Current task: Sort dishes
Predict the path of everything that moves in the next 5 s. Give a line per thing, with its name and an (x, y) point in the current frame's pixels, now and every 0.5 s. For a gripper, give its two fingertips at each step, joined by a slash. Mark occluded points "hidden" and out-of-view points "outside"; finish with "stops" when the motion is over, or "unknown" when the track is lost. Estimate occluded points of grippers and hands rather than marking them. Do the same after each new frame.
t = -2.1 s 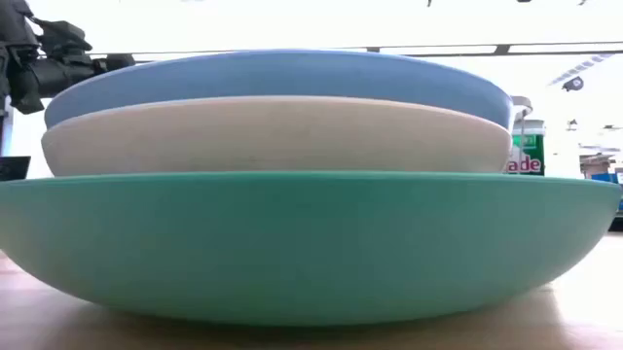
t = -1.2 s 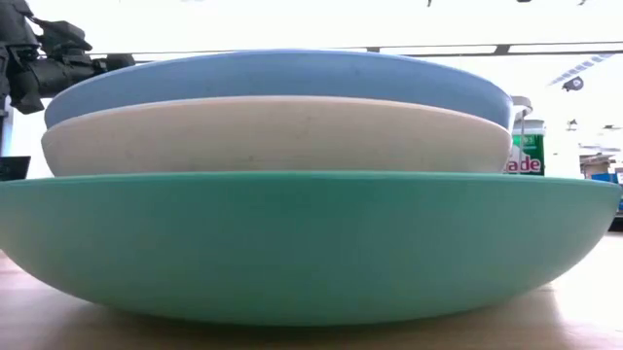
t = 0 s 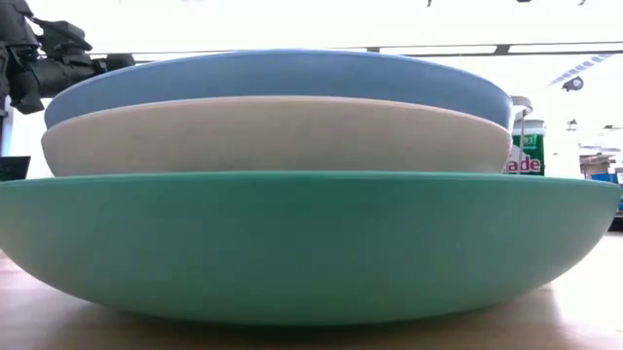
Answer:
robot's left gripper: (124, 75)/(124, 75) (124, 75)/(124, 75) (124, 75)/(124, 75) (124, 75)/(124, 75) (124, 74)/(124, 74) (138, 25)/(138, 25) outside outside outside (279, 13)/(279, 13) (227, 104)/(227, 104)

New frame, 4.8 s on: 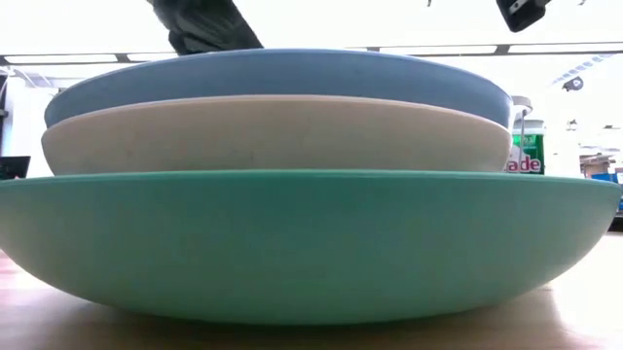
robot's left gripper: (260, 64)/(260, 64) (175, 144)/(175, 144) (194, 137)/(194, 137) (201, 143)/(202, 142) (184, 160)/(197, 147) (212, 154)/(228, 134) (208, 210)/(223, 200) (205, 164)/(219, 157) (216, 160)/(226, 151) (224, 171)/(237, 159) (206, 195)/(221, 187)
robot's right gripper: outside (523, 4)/(523, 4) (531, 20)/(531, 20) stops

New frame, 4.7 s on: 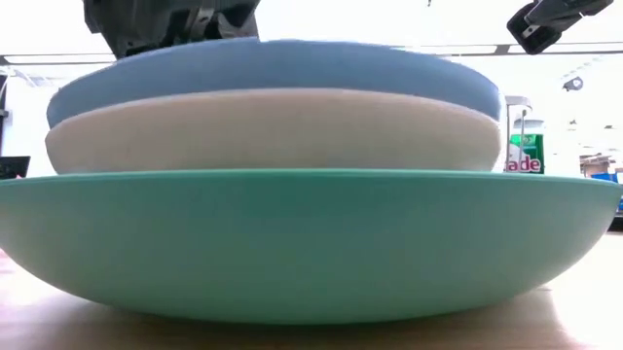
blue bowl: (274, 112) (271, 120) (259, 124) (250, 122) (256, 121) (260, 123) (267, 118) (274, 113) (266, 78) (274, 71) (276, 69)
beige bowl: (274, 156) (270, 162) (258, 166) (249, 164) (256, 163) (260, 165) (267, 162) (274, 159) (268, 135) (279, 161) (278, 165)
robot's left gripper: (217, 182)/(232, 171) (206, 195)/(219, 188) (225, 171)/(227, 170) (217, 168)/(220, 166) (208, 198)/(221, 196) (211, 186)/(215, 184) (204, 181)/(208, 179) (217, 165)/(225, 160) (259, 178)/(263, 183) (248, 184)/(251, 190) (246, 190)/(246, 190)
robot's right gripper: (530, 21)/(530, 21) (530, 21)/(530, 21) (530, 21)/(530, 21) (530, 23)/(530, 23) (530, 23)/(530, 23) (530, 23)/(530, 23) (530, 23)/(530, 23) (530, 23)/(530, 23) (531, 24)/(531, 24) (531, 30)/(531, 30) (534, 46)/(534, 46)

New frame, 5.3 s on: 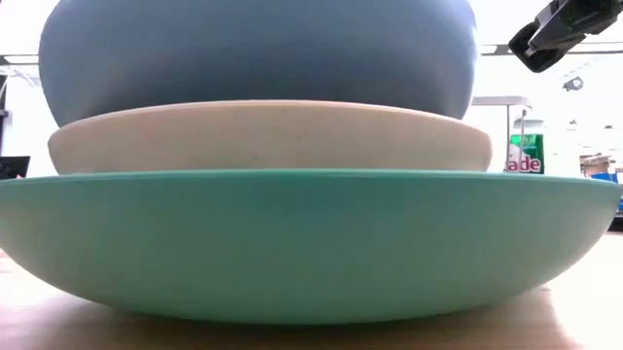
blue bowl: (259, 58) (272, 111) (272, 111) (271, 111) (270, 112) (270, 112) (270, 112) (260, 125) (255, 133) (258, 127) (251, 128)
beige bowl: (271, 162) (273, 158) (273, 158) (271, 159) (269, 159) (270, 159) (270, 159) (260, 166) (254, 170) (257, 165) (250, 166)
robot's left gripper: (246, 189)/(246, 189) (255, 136)/(255, 136) (272, 65)/(272, 65) outside outside (242, 60)/(242, 60) (205, 153)/(216, 150) (184, 193)/(202, 202) (174, 163)/(187, 170) (191, 171)/(206, 176) (177, 187)/(190, 196)

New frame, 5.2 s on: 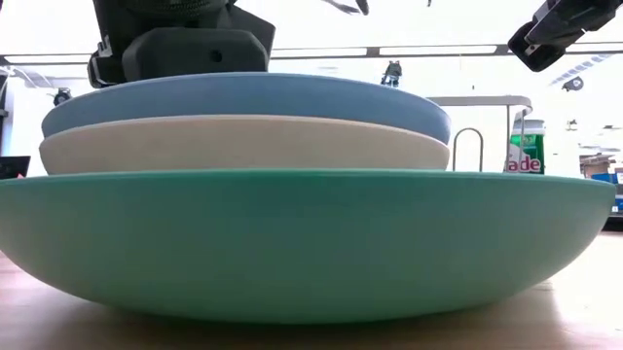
blue bowl: (246, 131) (207, 139) (210, 140) (214, 142) (217, 143) (222, 139) (229, 132) (238, 126) (236, 114) (245, 97) (260, 86)
beige bowl: (244, 168) (207, 176) (221, 171) (235, 166) (248, 160) (255, 154) (262, 154) (264, 162) stops
white plate: hidden hidden hidden hidden (225, 128) (231, 121) (239, 107) (252, 96) (253, 79) (292, 35) (328, 9)
robot's left gripper: (175, 186)/(181, 191) (189, 143)/(190, 143) (218, 105)/(218, 105) (214, 88)/(214, 88) (212, 100)/(212, 100) (219, 84)/(219, 84) (218, 84)/(218, 84) (223, 68)/(223, 68) (232, 46)/(233, 46) (250, 16)/(250, 16) (260, 16)/(260, 16)
robot's right gripper: (530, 41)/(530, 41) (530, 41)/(530, 41) (530, 41)/(530, 41) (530, 41)/(530, 41) (530, 41)/(530, 41) (533, 44)/(533, 44) (531, 45)/(531, 45) (531, 45)/(531, 45) (531, 45)/(531, 45) (529, 37)/(529, 37) outside

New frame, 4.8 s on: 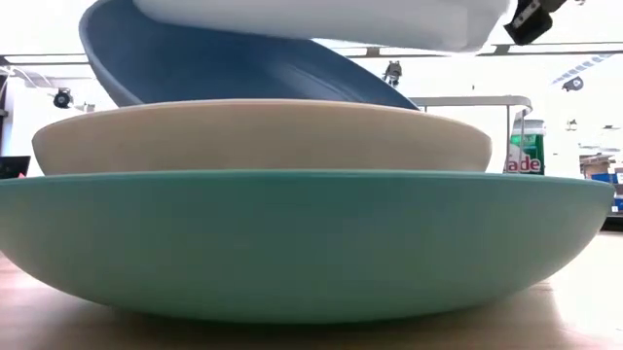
blue bowl: (253, 86) (269, 86) (282, 87) (289, 84) (288, 92) (283, 110) (280, 121) stops
beige bowl: (262, 160) (275, 160) (288, 161) (293, 161) (290, 162) (284, 163) stops
white plate: (321, 5) (337, 15) (345, 20) (348, 12) (354, 18) (363, 40) (357, 37) (340, 23) (328, 7) (297, 30) (267, 53)
robot's left gripper: (256, 17)/(256, 17) (266, 16)/(266, 16) (272, 12)/(272, 12) (273, 1)/(273, 1) outside outside outside outside outside outside (249, 35)/(251, 35)
robot's right gripper: outside outside outside outside/(424, 29) (417, 16)/(412, 26) (407, 36)/(407, 36) outside outside outside outside/(471, 11) (484, 34)/(483, 46)

